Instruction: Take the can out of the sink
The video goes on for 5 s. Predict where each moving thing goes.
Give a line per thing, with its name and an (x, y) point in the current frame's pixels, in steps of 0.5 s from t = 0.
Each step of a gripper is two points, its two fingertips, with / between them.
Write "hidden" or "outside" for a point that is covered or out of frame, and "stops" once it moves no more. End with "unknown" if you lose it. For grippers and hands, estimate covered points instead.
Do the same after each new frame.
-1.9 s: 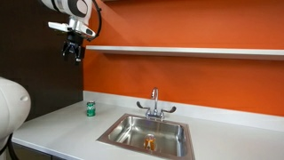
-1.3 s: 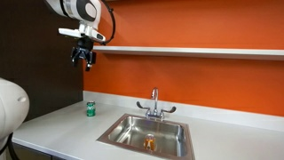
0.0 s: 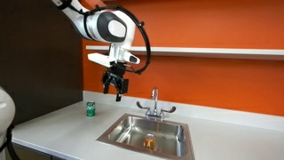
gripper: (119, 101)/(106, 94) (129, 112)/(116, 106) (137, 121)/(124, 115) (145, 126)/(131, 120) (150, 130)/(137, 123) (152, 135)/(139, 129) (152, 135)/(139, 129) (152, 137)/(139, 130) (154, 141)/(141, 134) (153, 140)/(140, 134) (154, 143)/(141, 136)

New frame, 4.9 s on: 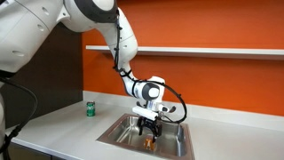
orange soda can: (150, 143) (150, 143) (150, 143) (150, 143) (150, 143) (150, 143) (150, 143) (150, 142) (151, 141) (153, 137) (152, 133)
gripper: (154, 142)/(141, 136) (155, 144)/(142, 137) (155, 144)/(143, 138) (156, 145)/(143, 139) (157, 145)/(144, 139) (157, 146)/(144, 140) (155, 147)/(145, 142) (154, 147)/(145, 143) (155, 145)/(146, 141) (157, 138)/(149, 135) (157, 133)/(148, 130)

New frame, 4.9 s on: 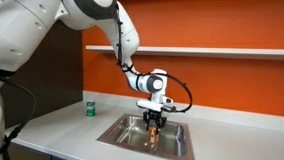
orange soda can: (153, 134) (148, 129) (144, 125) (139, 121) (130, 118) (121, 116) (112, 114) (103, 116) (96, 118) (94, 121) (93, 122)
gripper: (157, 135)/(148, 131) (155, 130)/(146, 127) (150, 125)/(141, 123) (143, 120)/(134, 118) (134, 115)/(124, 115) (125, 113)/(115, 112) (117, 112)/(107, 112) (108, 114)/(98, 114) (101, 115)/(91, 116) (100, 118)/(89, 118) (99, 119)/(88, 120)

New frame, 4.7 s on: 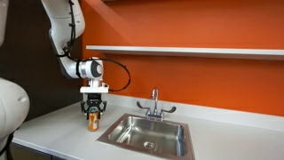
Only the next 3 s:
gripper: (99, 118)/(89, 119) (100, 119)/(87, 120) (102, 117)/(86, 118) (103, 112)/(88, 113) (105, 108)/(89, 109) (113, 106)/(98, 107) (124, 107)/(109, 107)

